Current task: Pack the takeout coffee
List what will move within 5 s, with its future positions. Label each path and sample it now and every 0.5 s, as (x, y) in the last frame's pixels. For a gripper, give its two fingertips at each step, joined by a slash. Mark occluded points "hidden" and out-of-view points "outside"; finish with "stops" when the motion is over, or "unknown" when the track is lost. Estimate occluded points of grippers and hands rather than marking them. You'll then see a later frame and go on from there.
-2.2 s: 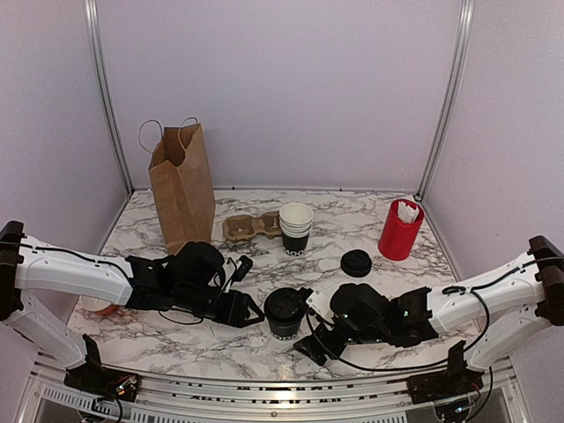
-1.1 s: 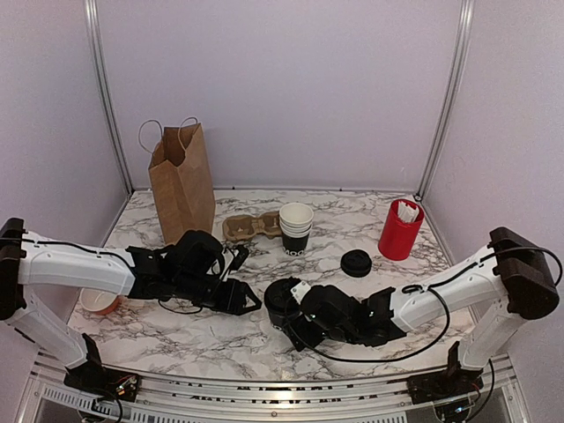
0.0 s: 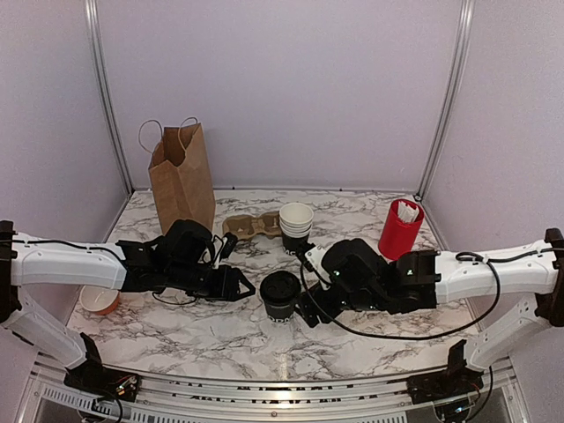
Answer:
robot's left gripper: (239, 292)/(254, 291) (239, 292)/(254, 291) (239, 292)/(253, 290) (241, 291)/(252, 289) (244, 288)/(252, 287) (259, 273)/(262, 273) (266, 290)/(268, 289) (255, 266)/(257, 266) (249, 279)/(250, 279) (254, 303)/(255, 303) (258, 265)/(259, 266)
robot's right gripper: (292, 304)/(321, 284) (275, 276)/(299, 262) (267, 280)/(282, 270) (268, 285)/(280, 277) (269, 284)/(277, 279) (271, 285)/(276, 282) (270, 284)/(274, 281) stops

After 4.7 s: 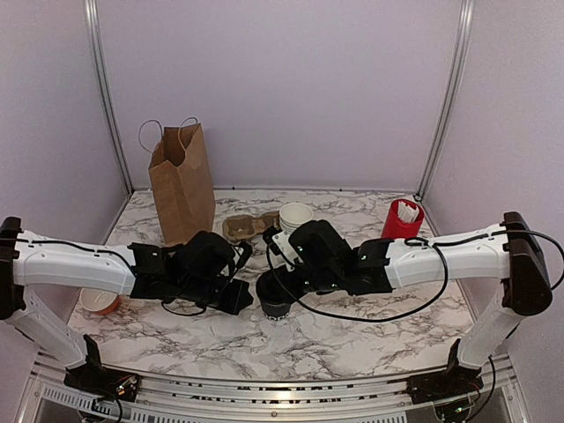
robot's left gripper: (250, 301)/(251, 301) (262, 284)/(264, 284) (259, 278)/(260, 279) (265, 287)/(266, 288) (259, 275)/(261, 276) (258, 280)/(261, 281) (259, 273)/(263, 274) (265, 277)/(269, 277) (257, 270)/(262, 271) (244, 286)/(256, 288) (248, 297)/(261, 298)
robot's right gripper: (268, 283)/(272, 281) (266, 283)/(270, 280) (266, 282)/(271, 279) (267, 281)/(272, 279) (265, 282)/(270, 279) (265, 282)/(270, 279) (265, 282)/(270, 279) (267, 284)/(272, 281) (261, 277)/(267, 274) (270, 250)/(287, 242) (278, 270)/(297, 260)

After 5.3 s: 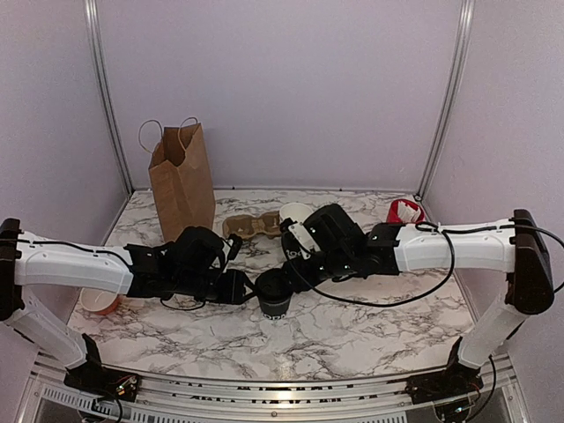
robot's left gripper: (245, 291)/(256, 292) (247, 283)/(258, 283) (247, 279)/(257, 280) (246, 279)/(257, 279) (242, 272)/(253, 270) (240, 274)/(251, 272) (250, 268)/(262, 267) (258, 274)/(271, 274) (260, 280)/(273, 280) stops
robot's right gripper: (280, 278)/(298, 269) (280, 284)/(298, 275) (282, 283)/(300, 274) (282, 283)/(301, 274) (288, 273)/(307, 266) (287, 256)/(304, 252) (297, 262)/(309, 261) (308, 262)/(320, 261) (303, 263)/(315, 263) (299, 281)/(309, 280) (297, 238)/(308, 238)

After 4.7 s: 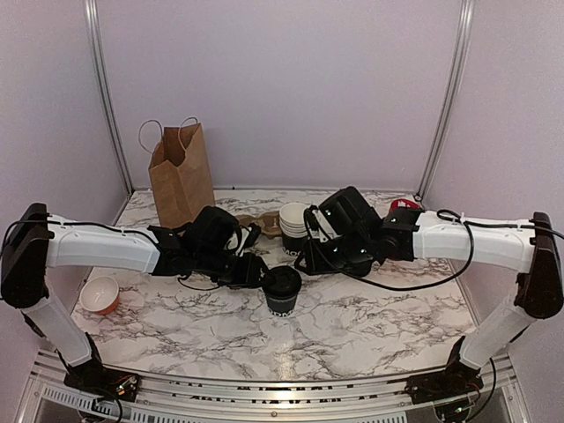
robot's right gripper: (296, 265)/(307, 264) (300, 236)/(311, 236) (301, 237)/(312, 236) (296, 279)/(306, 279) (299, 268)/(309, 268) (300, 251)/(311, 250) (302, 250)/(313, 250) (303, 245)/(314, 244) (304, 245)/(315, 244) (298, 279)/(307, 279) (300, 260)/(310, 261)

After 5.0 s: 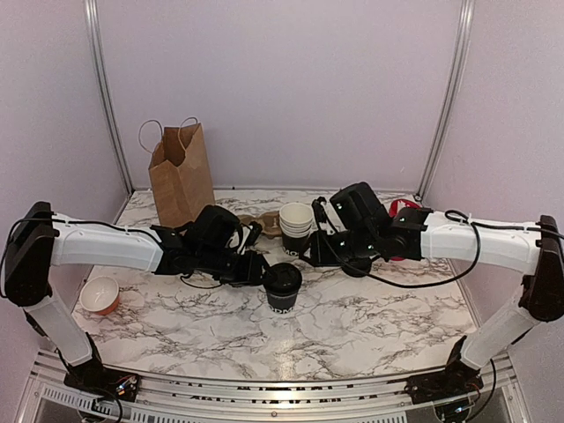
robot's left gripper: (264, 280)/(276, 279) (266, 279)/(277, 278) (266, 279)/(278, 278) (266, 279)/(278, 278) (267, 279)/(279, 278) (267, 279)/(279, 278) (268, 279)/(279, 278) (268, 277)/(280, 277) (265, 274)/(278, 274) (260, 271)/(277, 271) (255, 266)/(275, 266)
robot's right gripper: (300, 255)/(310, 255) (294, 271)/(304, 271) (296, 261)/(306, 261) (289, 245)/(299, 245) (288, 269)/(298, 270) (291, 238)/(302, 239) (285, 271)/(297, 271) (287, 253)/(300, 253) (291, 252)/(305, 250) (290, 250)/(306, 247) (286, 251)/(310, 243)

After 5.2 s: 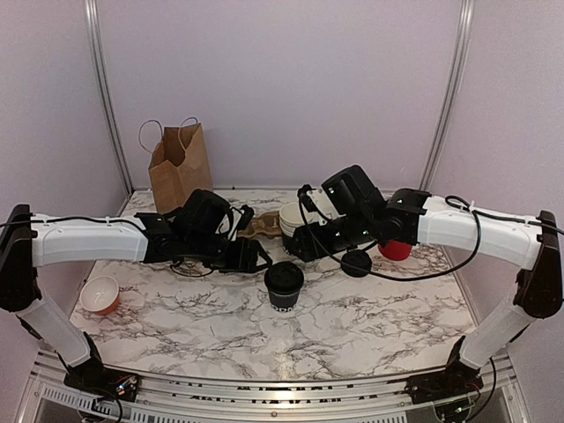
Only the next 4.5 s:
black lidded coffee cup: (284, 286) (284, 286) (284, 286) (284, 286) (286, 284) (287, 282) (288, 281) (291, 281) (294, 280) (297, 280)
robot's left gripper: (251, 265)/(271, 264) (249, 287)/(267, 287) (252, 293)/(270, 293) (253, 291)/(271, 292) (255, 283)/(272, 283) (254, 277)/(271, 278) (255, 273)/(272, 273) (256, 273)/(273, 273) (259, 266)/(277, 266) (266, 260)/(283, 259)
robot's right gripper: (290, 248)/(313, 242) (286, 256)/(307, 251) (278, 254)/(299, 250) (281, 257)/(301, 252) (287, 256)/(308, 251) (293, 257)/(314, 253) (298, 259)/(319, 256) stops

